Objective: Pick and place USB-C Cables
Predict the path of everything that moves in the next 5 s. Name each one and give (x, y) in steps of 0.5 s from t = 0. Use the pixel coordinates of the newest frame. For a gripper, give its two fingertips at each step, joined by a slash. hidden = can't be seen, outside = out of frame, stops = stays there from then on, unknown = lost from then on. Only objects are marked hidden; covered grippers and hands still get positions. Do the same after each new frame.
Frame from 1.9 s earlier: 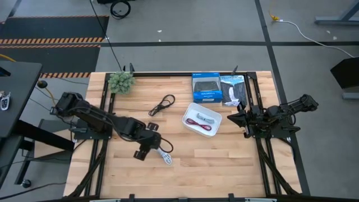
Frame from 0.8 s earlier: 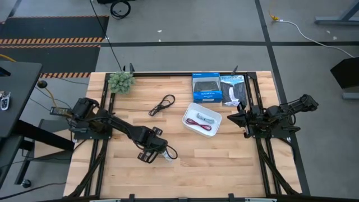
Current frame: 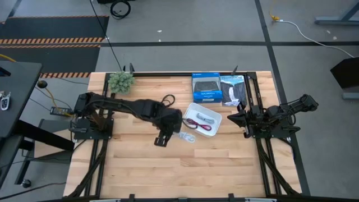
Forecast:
white coiled cable: (183, 136) (191, 115) (200, 101) (206, 102) (206, 105) (206, 110) (205, 117) (201, 121) stops
robot's left gripper: (173, 133)/(173, 134) (181, 115)/(181, 117) (192, 99)/(192, 100) (198, 101)/(198, 102) (201, 106)/(201, 108) (204, 111)/(204, 112) (200, 119)/(200, 119) (198, 117)/(198, 121) (195, 111)/(195, 116) (189, 101)/(190, 105) (184, 76)/(186, 81)

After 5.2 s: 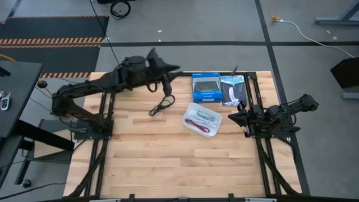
black coiled cable: (162, 105) (162, 105) (162, 105) (162, 105) (162, 105) (162, 105) (162, 105) (162, 105) (161, 107) (165, 103) (185, 105)
robot's left gripper: (181, 67)/(183, 71) (171, 48)/(174, 52) (165, 39)/(169, 41) (157, 50)/(161, 53) (169, 68)/(172, 71) (165, 84)/(169, 89) (163, 97)/(167, 104) (160, 103)/(163, 111) (159, 107)/(160, 112) (161, 105)/(162, 108) (190, 99)/(190, 104)

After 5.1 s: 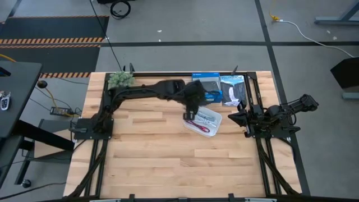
black coiled cable: (190, 105) (193, 111) (197, 117) (199, 120) stops
robot's left gripper: (198, 102)/(198, 106) (209, 112)/(208, 117) (197, 117)/(196, 121) (197, 114)/(195, 123) (208, 115)/(208, 121) (203, 119)/(203, 123) (209, 114)/(209, 119) (204, 98)/(204, 104) (183, 87)/(184, 93) (155, 86)/(156, 92) (129, 77)/(130, 83)

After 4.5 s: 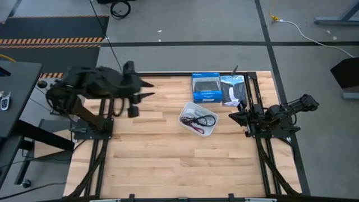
robot's left gripper: (155, 86)/(156, 92) (129, 77)/(130, 83) (131, 85)/(132, 90) (132, 95)/(132, 98) (133, 98)/(132, 100) (135, 102)/(135, 102) (142, 111)/(142, 112) (143, 117)/(143, 117) (143, 115)/(143, 116) stops

